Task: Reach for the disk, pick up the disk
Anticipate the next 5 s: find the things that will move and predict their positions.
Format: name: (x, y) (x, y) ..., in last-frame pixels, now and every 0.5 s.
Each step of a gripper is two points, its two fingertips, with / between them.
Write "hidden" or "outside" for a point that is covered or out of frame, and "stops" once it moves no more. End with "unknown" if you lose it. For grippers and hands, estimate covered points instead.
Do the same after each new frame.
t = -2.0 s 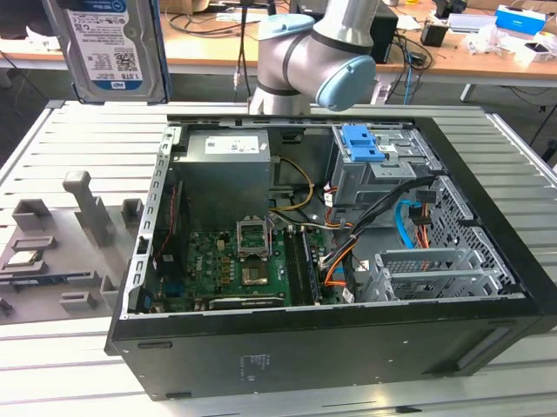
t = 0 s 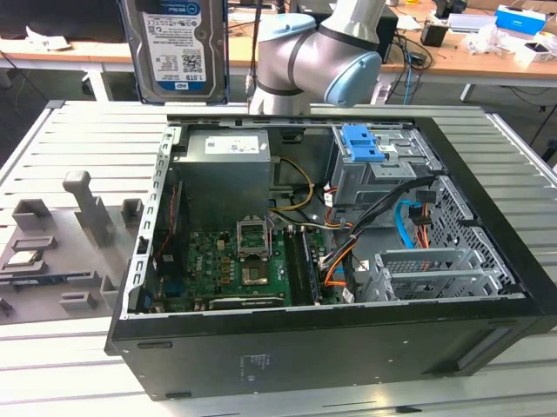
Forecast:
hard disk in blue caddy: (175, 36) (198, 36) (221, 36) (244, 36) (265, 37) (280, 37) (294, 37) (295, 44) (296, 52) (298, 60) (299, 65)
gripper: (151, 30)/(148, 40) (173, 29)/(171, 39) (197, 27)/(196, 37) (223, 26)/(223, 35) (248, 24)/(250, 33) (270, 22)/(273, 32) (270, 22)/(273, 31) (271, 27)/(274, 38) (274, 40)/(276, 51) (275, 47)/(278, 58) (276, 52)/(279, 64)

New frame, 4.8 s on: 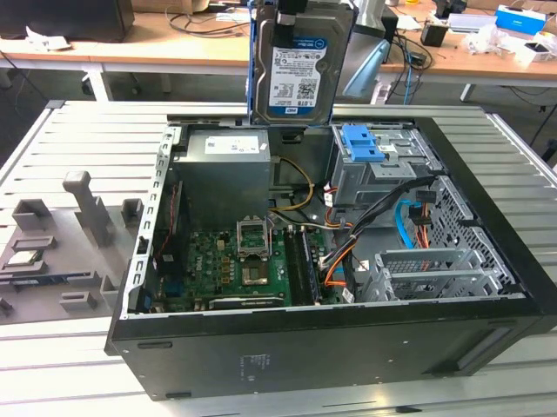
hard disk in blue caddy: (298, 63) (299, 68) (300, 72) (301, 77) (302, 82) (303, 86) (305, 91) (306, 96) (308, 102) (310, 110) (312, 116)
gripper: (276, 50)/(279, 62) (277, 55)/(280, 67) (278, 59)/(281, 71) (279, 64)/(282, 77) (281, 69)/(284, 83) (282, 74)/(285, 87) (283, 78)/(286, 93) (284, 84)/(288, 99) (286, 91)/(290, 107) (287, 96)/(291, 113) (290, 105)/(294, 122)

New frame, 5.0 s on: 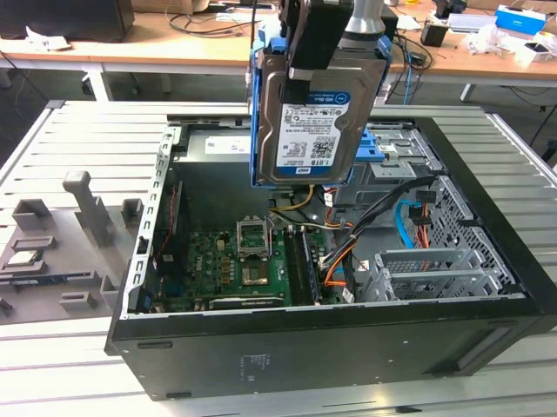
hard disk in blue caddy: (312, 116) (314, 122) (317, 130) (319, 139) (322, 146) (324, 154) (328, 166) (332, 179) (339, 186) (352, 189) (366, 189)
gripper: (290, 105)/(294, 122) (291, 111)/(295, 129) (293, 118)/(297, 136) (295, 126)/(300, 146) (297, 134)/(302, 154) (299, 143)/(304, 164) (301, 152)/(307, 175) (304, 164)/(311, 189) (307, 173)/(313, 199) (323, 172)/(331, 198) (340, 171)/(348, 197)

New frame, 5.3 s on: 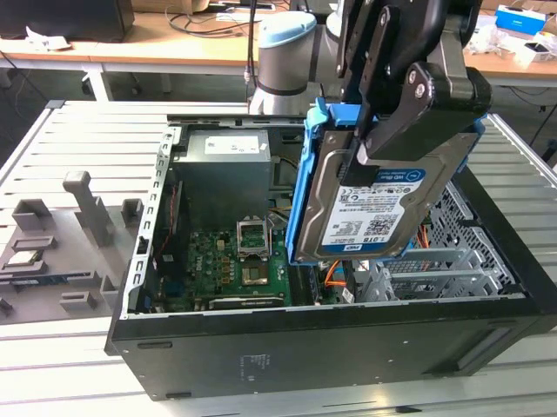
hard disk in blue caddy: (375, 189) (390, 189) (404, 189) (419, 189) (429, 189) (437, 191) (445, 192) (453, 194) (457, 196) (457, 199) (457, 202)
gripper: (347, 171)/(356, 196) (360, 170)/(370, 195) (378, 168)/(389, 194) (395, 167)/(407, 192) (407, 166)/(420, 191) (417, 166)/(430, 190) (426, 165)/(440, 190) (429, 173)/(442, 198) (437, 174)/(450, 198) (440, 172)/(454, 195) (442, 180)/(455, 202)

